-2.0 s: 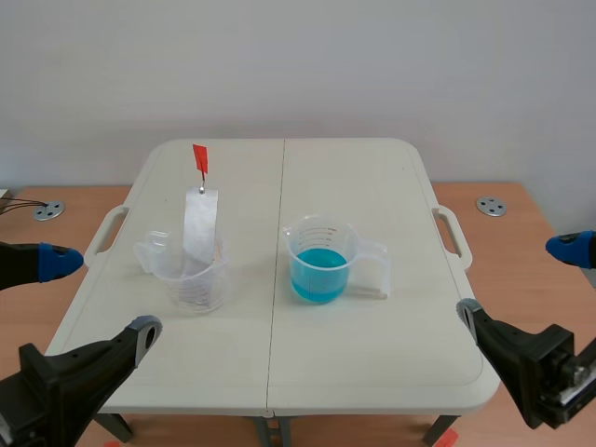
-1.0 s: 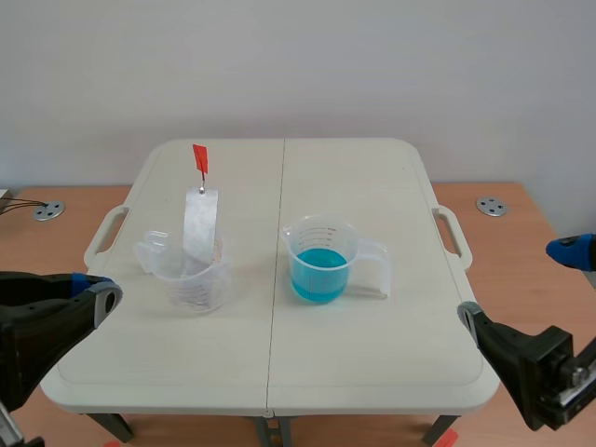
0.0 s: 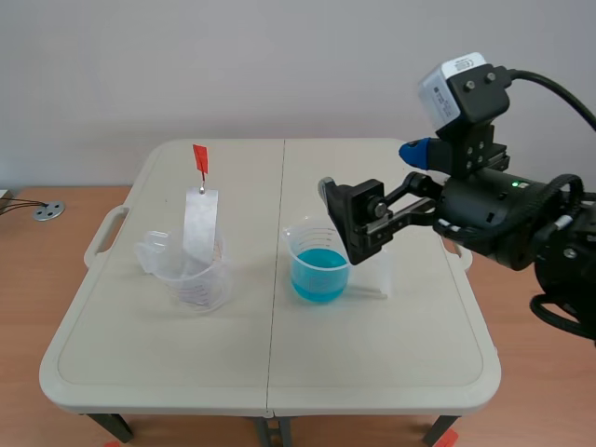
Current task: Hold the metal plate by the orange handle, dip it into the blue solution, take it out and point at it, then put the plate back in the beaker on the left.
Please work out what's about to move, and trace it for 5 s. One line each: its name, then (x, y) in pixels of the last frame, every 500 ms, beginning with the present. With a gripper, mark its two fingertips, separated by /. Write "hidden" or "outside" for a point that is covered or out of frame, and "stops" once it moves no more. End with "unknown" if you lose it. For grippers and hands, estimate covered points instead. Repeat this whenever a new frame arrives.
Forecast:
metal plate with orange handle: (198, 237) (198, 237) (198, 237) (198, 237) (198, 237) (198, 237) (195, 235) (190, 229) (183, 221) (175, 210) (171, 181)
robot's right gripper: (327, 185)/(401, 155) (253, 180)/(317, 158) (179, 162)/(245, 142) (189, 171)/(248, 151) (185, 166)/(234, 148) (170, 176)/(210, 156) (186, 165)/(195, 161) (174, 160)/(175, 160) (144, 160)/(145, 159) (162, 134)/(162, 134) (153, 103)/(153, 103)

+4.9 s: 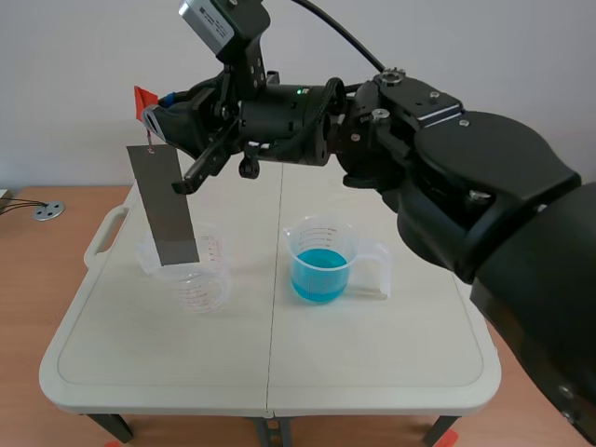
metal plate with orange handle: (164, 194) (198, 131) (266, 130) (313, 129) (325, 130) (333, 128) (334, 129) (333, 131) (332, 135) (331, 138) (331, 151)
robot's left gripper: outside outside (12, 416)/(12, 416) (52, 233)/(52, 233) (142, 197)/(142, 197) (217, 197)/(217, 197) (267, 196)/(267, 196) (279, 195)/(279, 195) (279, 195)/(279, 195) (219, 203)/(219, 203) (102, 307)/(102, 307)
robot's right gripper: (151, 114)/(152, 113) (189, 38)/(189, 38) (282, 9)/(283, 9) (338, 36)/(339, 36) (342, 40)/(342, 39) (348, 36)/(349, 36) (348, 40)/(349, 40) (349, 41)/(349, 41) (348, 45)/(348, 45) (348, 46)/(348, 46) (347, 55)/(348, 55)

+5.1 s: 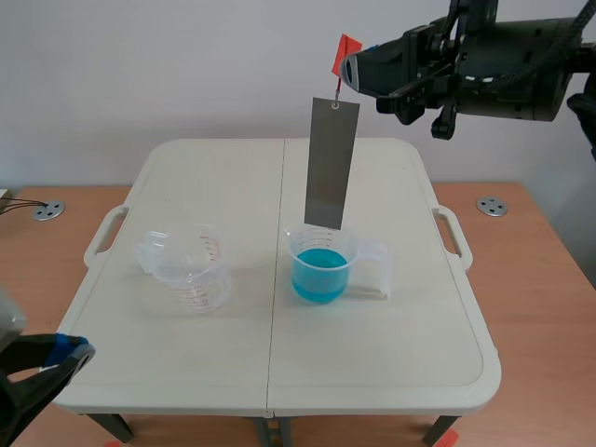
metal plate with orange handle: (331, 154) (329, 168) (325, 176) (331, 210) (334, 223) stops
robot's left gripper: (73, 339)/(73, 339) outside outside outside stops
robot's right gripper: (347, 70)/(347, 70) (341, 88)/(342, 87) (339, 101)/(339, 100) (351, 150)/(351, 150) (350, 169)/(350, 169) stops

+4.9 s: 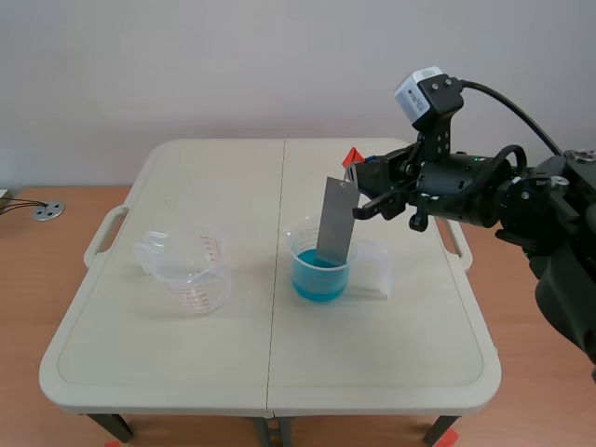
metal plate with orange handle: (336, 223) (336, 223) (332, 198) (319, 182) (303, 168) (306, 149) (313, 128) (318, 121) stops
robot's left gripper: outside outside outside outside outside (17, 441)/(17, 441) (102, 311)/(102, 311) (161, 234)/(161, 234) (212, 201)/(212, 201) (252, 188)/(252, 188) (254, 190)/(254, 190)
robot's right gripper: (351, 171)/(351, 171) (350, 169)/(351, 169) (346, 138)/(347, 138) (335, 119)/(335, 119) (319, 101)/(320, 101) (309, 65)/(310, 65) (343, 32)/(344, 32) stops

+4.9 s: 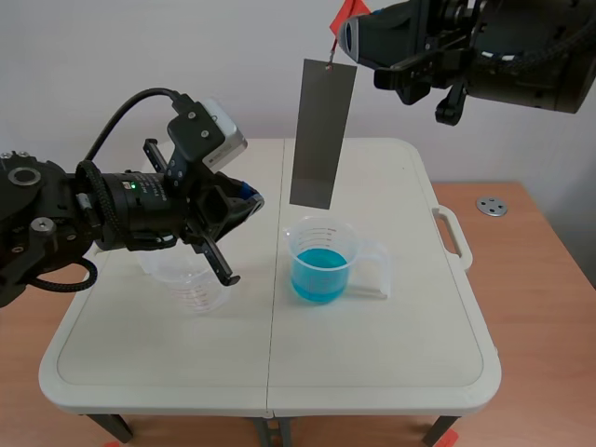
metal plate with orange handle: (321, 122) (322, 122) (322, 122) (322, 122) (292, 104) (262, 86) (198, 84) (158, 108) (163, 141) (175, 173) (186, 203)
robot's left gripper: (254, 190)/(254, 190) (254, 190)/(254, 190) (188, 212)/(188, 212) (64, 273)/(64, 273) outside outside outside outside outside stops
robot's right gripper: (346, 35)/(347, 34) (346, 35)/(347, 34) (346, 35)/(347, 35) (346, 35)/(346, 35) (344, 28)/(344, 28) outside outside (145, 13)/(146, 13) (159, 45)/(160, 45) (182, 100)/(182, 100) (178, 137)/(179, 137)

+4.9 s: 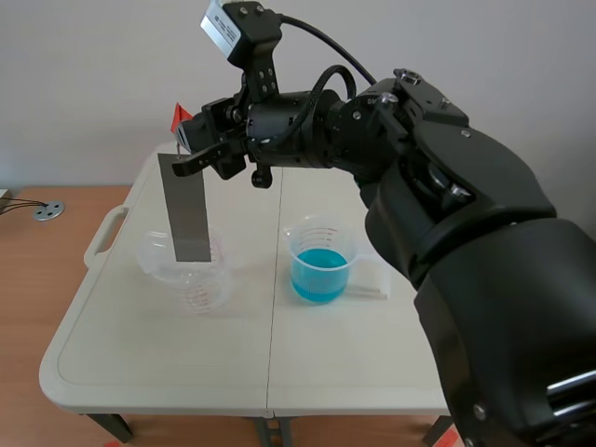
metal plate with orange handle: (185, 198) (191, 223) (194, 238) stops
robot's left gripper: outside outside outside outside outside (17, 292)/(89, 352) (30, 151)/(119, 201) (125, 140)/(212, 191) (137, 154)/(219, 214) stops
robot's right gripper: (182, 131)/(183, 131) (178, 164)/(179, 164) (185, 184)/(188, 182) (155, 200)/(214, 170) (177, 189)/(238, 158) (311, 169)/(367, 133) (360, 223)/(421, 170) (396, 260)/(459, 202) (401, 255)/(464, 198) stops

